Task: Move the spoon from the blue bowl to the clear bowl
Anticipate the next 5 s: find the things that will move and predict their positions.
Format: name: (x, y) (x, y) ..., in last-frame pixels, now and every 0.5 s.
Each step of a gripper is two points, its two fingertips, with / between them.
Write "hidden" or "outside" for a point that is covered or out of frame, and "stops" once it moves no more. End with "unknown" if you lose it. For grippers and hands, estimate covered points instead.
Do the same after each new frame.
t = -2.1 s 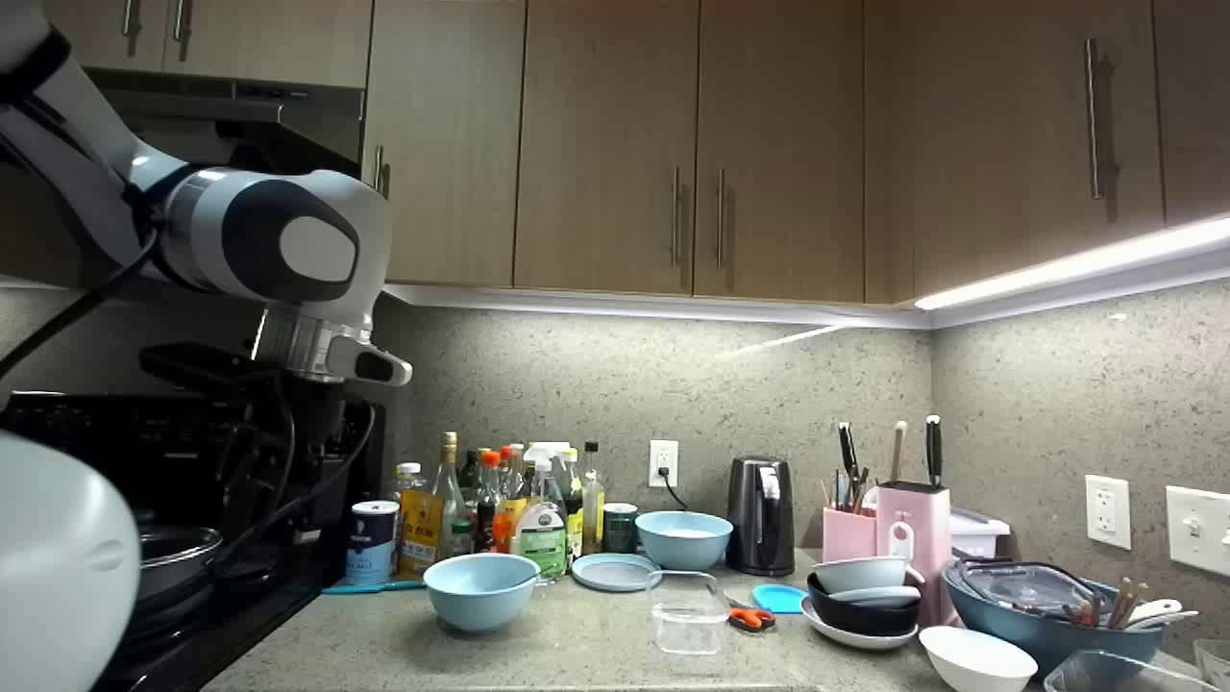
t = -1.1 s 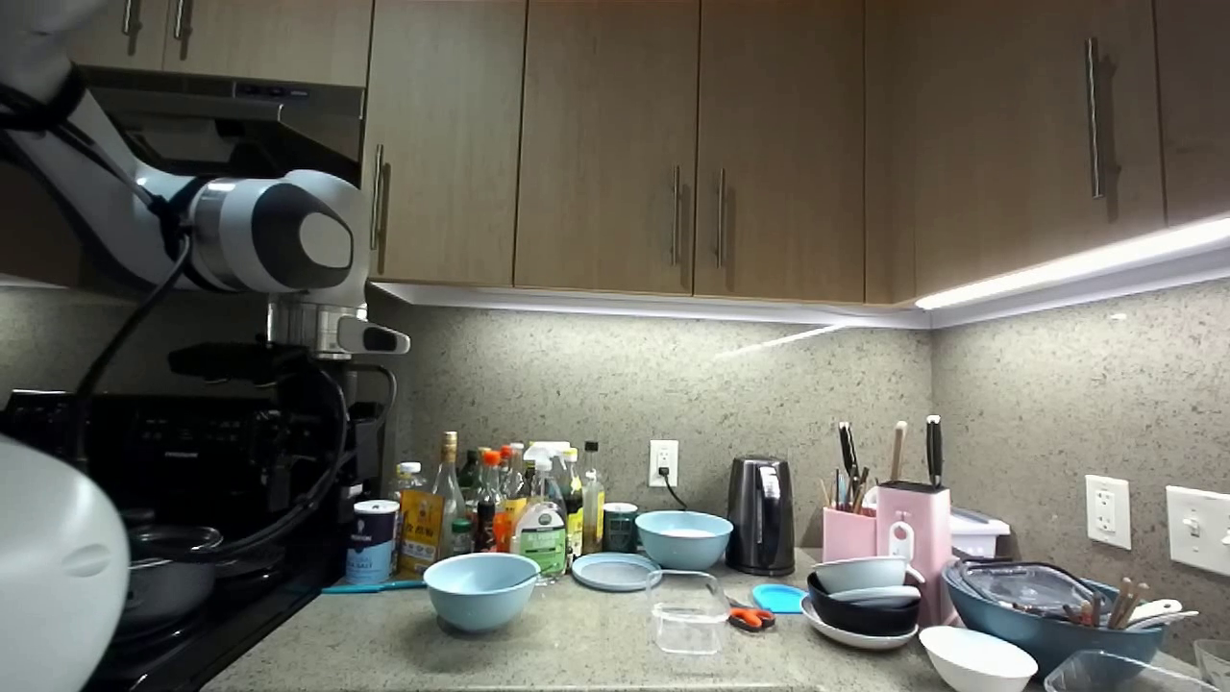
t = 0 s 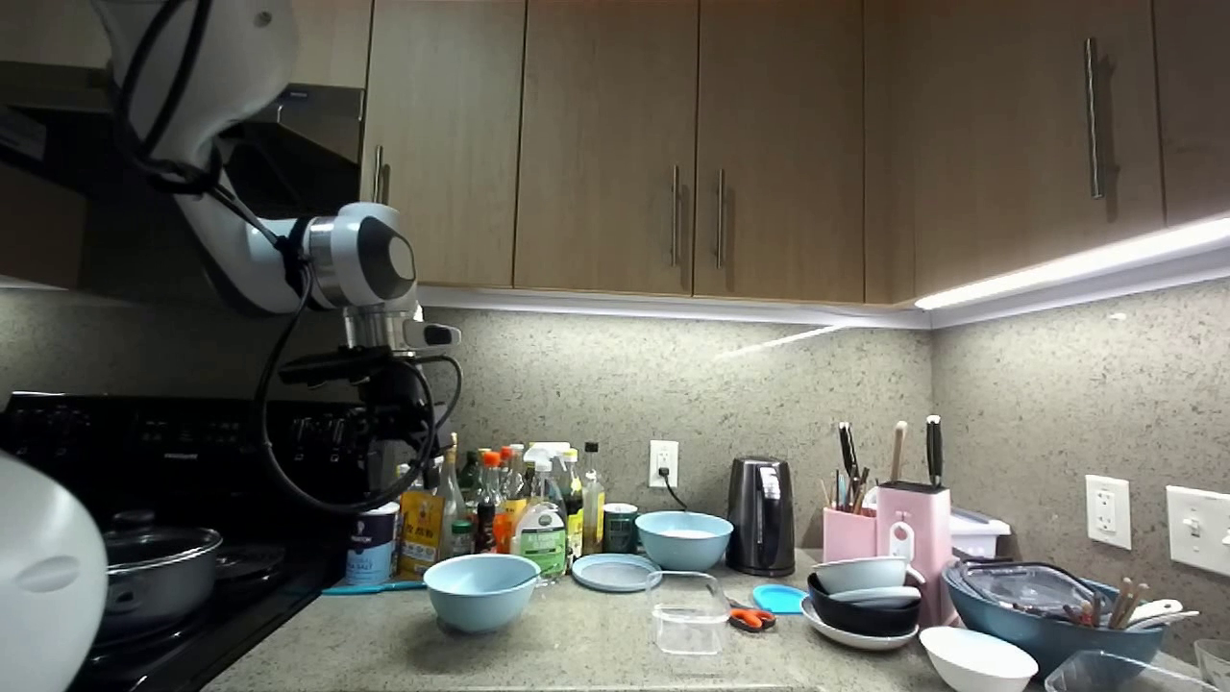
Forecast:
gripper: (430, 487)/(378, 488) (519, 508)/(472, 511) (539, 525)/(494, 529) (546, 535)/(510, 526) (581, 555)/(554, 538) (564, 566)/(548, 544) (572, 567)/(560, 541) (550, 595)/(543, 572) (537, 600)/(534, 584) (527, 575)/(525, 571) (519, 564)/(515, 554)

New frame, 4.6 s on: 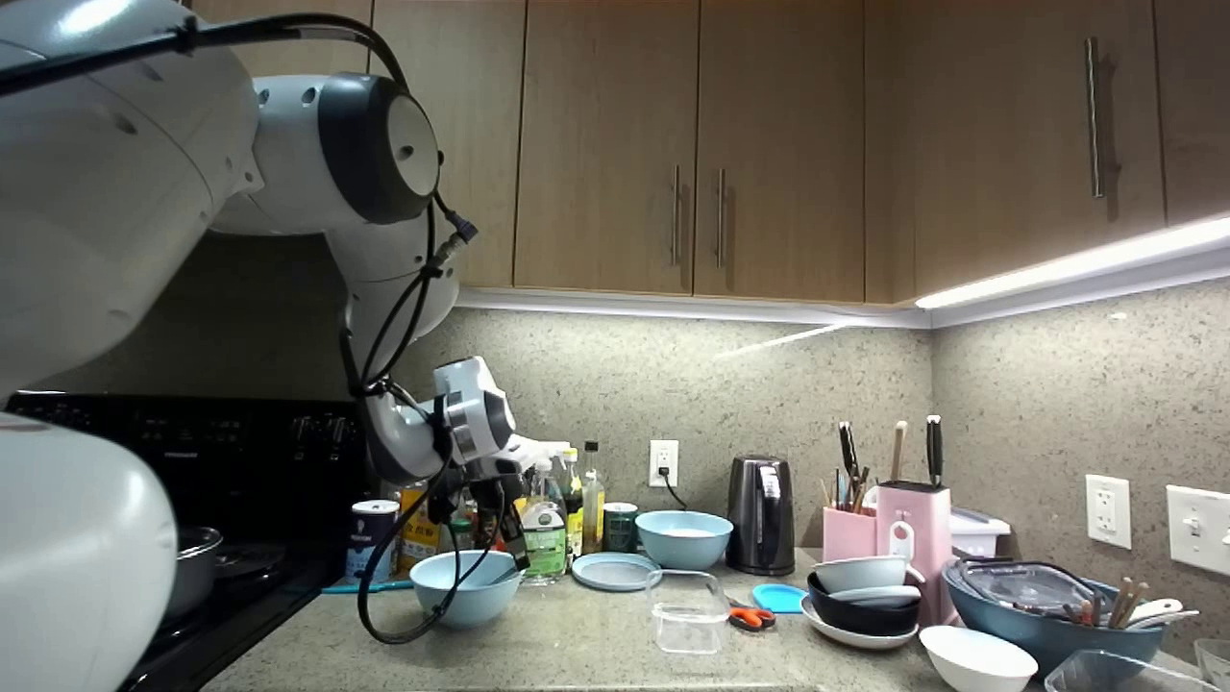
metal spoon: (494, 582) (493, 584) (492, 584) (491, 584) (489, 584) (488, 583) (513, 557) (537, 531) (575, 516) (619, 505) (663, 495)
gripper: (523, 569)/(522, 567) (520, 564)/(516, 551) (539, 563)/(530, 539) (542, 580)/(533, 555) (532, 594)/(520, 569) (528, 585)/(520, 572) (538, 557)/(538, 557) (571, 523)/(570, 522) (615, 494)/(615, 494) (669, 495)/(669, 494) (677, 490)/(677, 490)

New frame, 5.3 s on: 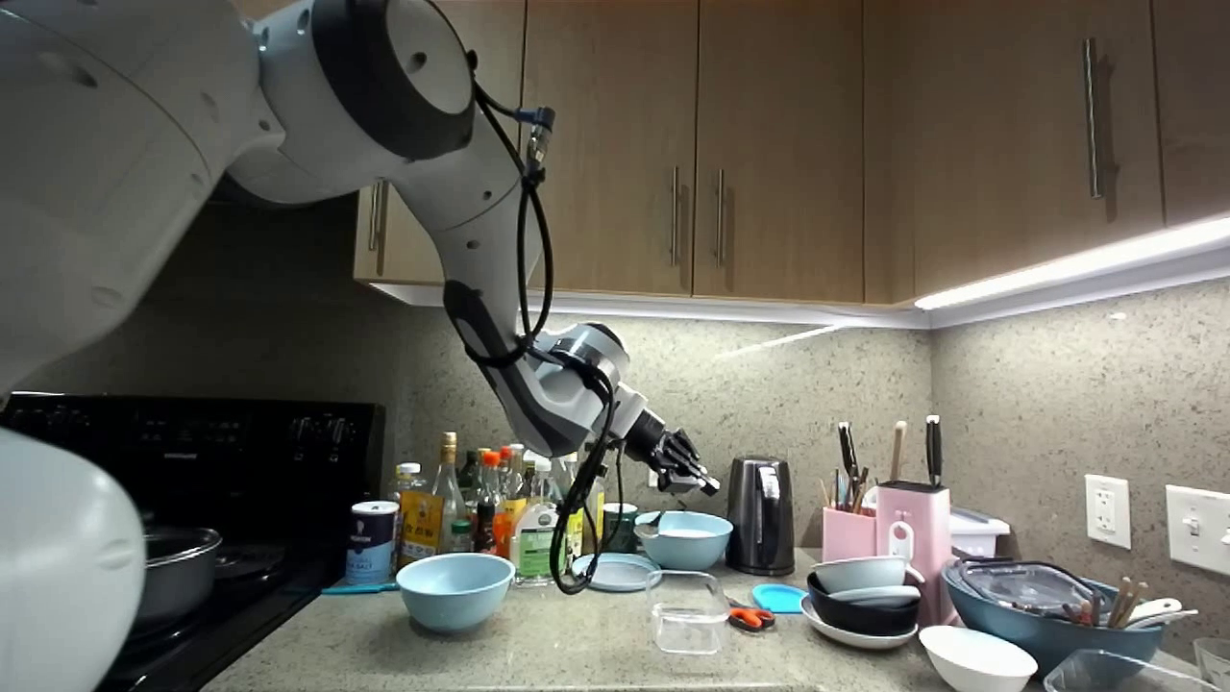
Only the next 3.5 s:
metal spoon: (680, 504) (685, 528) (690, 546) (702, 567) (702, 583) (699, 598) (696, 606) (694, 611)
gripper: (714, 491)/(714, 490) (728, 516)/(728, 515) (737, 530)/(737, 529) (750, 550)/(750, 549) (747, 567)/(747, 566) (737, 566)/(743, 549) (723, 547)/(736, 517) (719, 542)/(732, 513)

